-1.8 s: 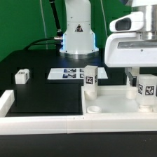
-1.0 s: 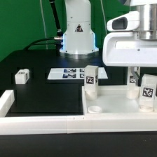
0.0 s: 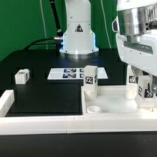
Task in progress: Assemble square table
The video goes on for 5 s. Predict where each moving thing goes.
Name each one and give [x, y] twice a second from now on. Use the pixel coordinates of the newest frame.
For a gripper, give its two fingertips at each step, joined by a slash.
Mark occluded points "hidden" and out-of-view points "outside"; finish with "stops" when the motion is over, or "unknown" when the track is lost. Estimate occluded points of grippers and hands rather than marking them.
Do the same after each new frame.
gripper: [143, 85]/[152, 90] [141, 86]/outside [129, 89]/outside [138, 88]/[153, 89] [137, 87]/[148, 90] [142, 86]/[145, 90] [139, 85]/outside [134, 86]/outside [140, 87]/outside [142, 86]/[152, 89] [145, 86]/[149, 90]

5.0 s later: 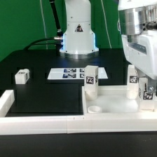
gripper: [145, 86]/[149, 90] [137, 86]/outside [132, 89]/outside [140, 89]/[155, 90] [142, 87]/[151, 90] [143, 88]/[149, 92] [134, 89]/outside [133, 90]/outside [142, 91]/[155, 92] [145, 89]/[152, 93] [143, 90]/[150, 95]

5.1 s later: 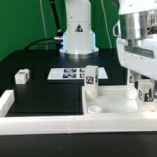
white table leg: [147, 96] [147, 96] [147, 96] [146, 96] [146, 96] [147, 96] [147, 96] [147, 96] [142, 96] [136, 96] [136, 96]
white square tabletop: [119, 103] [119, 103] [119, 103] [119, 103] [119, 103] [119, 103] [119, 103] [119, 103] [115, 102] [111, 101] [111, 101]
gripper: [141, 90]/[154, 96] [134, 91]/outside [132, 93]/outside [140, 93]/[153, 94] [141, 91]/[147, 95] [141, 90]/[146, 96] [137, 92]/outside [129, 93]/outside [134, 94]/[148, 95] [128, 93]/[142, 95] [123, 81]/[146, 82]

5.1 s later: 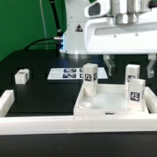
gripper: [119, 76]/[144, 77] [113, 72]/[143, 74] [90, 68]/[119, 68] [81, 67]/[112, 66] [34, 70]/[62, 70] [28, 72]/[55, 72] [9, 72]/[33, 70] [12, 74]/[36, 71] [9, 74]/[31, 72] [6, 77]/[26, 75] [6, 77]/[26, 76]

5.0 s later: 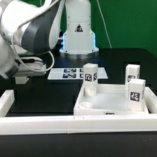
white table leg: [22, 76] [23, 76] [25, 70] [27, 64] [28, 59] [41, 51] [54, 52] [65, 62] [67, 60] [83, 77] [92, 75]
gripper: [6, 77]/[26, 76] [11, 77]/[30, 76] [16, 77]/[25, 76] [18, 74]/[26, 73] [23, 56]/[33, 55] [37, 49]/[48, 49] [44, 45]/[56, 45] [56, 55]/[69, 56] [61, 52]/[74, 53] [73, 69]/[86, 70] [85, 68]/[99, 69]

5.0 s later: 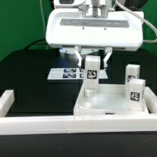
white table leg: [136, 96] [136, 96] [136, 96] [135, 96] [135, 96] [135, 96] [135, 96] [135, 96] [134, 96] [135, 96] [140, 96]
white table leg: [92, 75] [80, 81] [87, 86] [86, 89] [85, 91] [84, 91] [84, 91] [84, 91] [83, 90] [83, 90] [88, 92]
gripper: [85, 68]/[99, 69] [73, 74]/[86, 75] [80, 79]/[93, 80] [81, 83]/[94, 85] [77, 83]/[97, 85] [73, 83]/[102, 86] [65, 78]/[94, 80] [65, 78]/[95, 75] [64, 89]/[94, 87] [72, 89]/[86, 88] [81, 89]/[93, 90]

